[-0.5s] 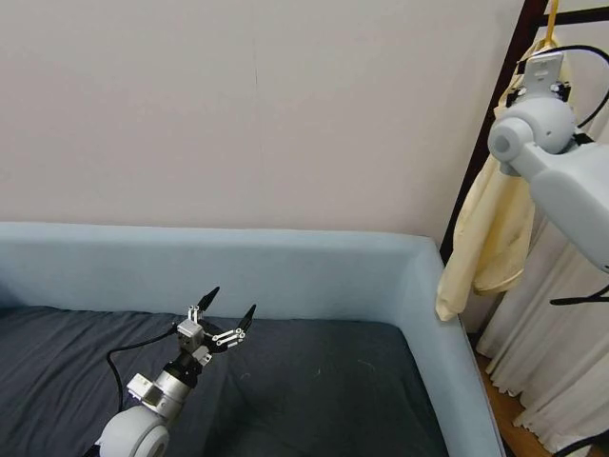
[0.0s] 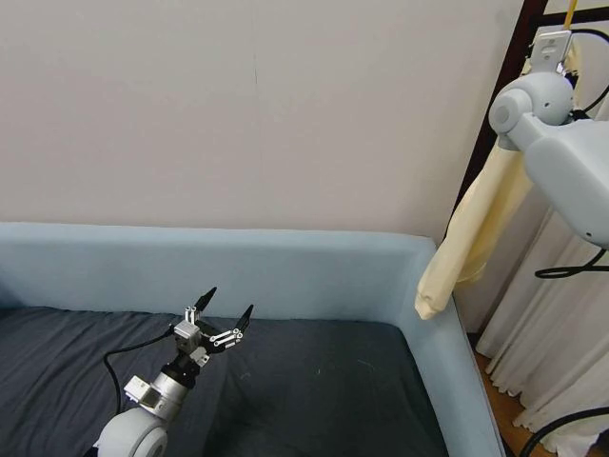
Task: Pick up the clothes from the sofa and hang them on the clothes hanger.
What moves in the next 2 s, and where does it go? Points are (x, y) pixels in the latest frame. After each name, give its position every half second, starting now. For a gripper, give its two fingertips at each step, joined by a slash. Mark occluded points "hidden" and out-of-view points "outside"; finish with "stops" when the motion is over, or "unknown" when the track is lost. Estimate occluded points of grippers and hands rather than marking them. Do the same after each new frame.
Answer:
pale yellow hooded jacket: (506, 169) (506, 189) (499, 190) stops
yellow clothes hanger: (559, 45) (548, 66) stops
robot's left gripper: (216, 290)/(249, 306) (216, 291)/(249, 306) (214, 293)/(248, 307) (199, 301)/(235, 308) (172, 346)/(216, 339)
robot's right gripper: (556, 71)/(551, 72) (543, 91)/(539, 91) (513, 101)/(491, 100) (479, 167)/(437, 171) (421, 284)/(384, 293)

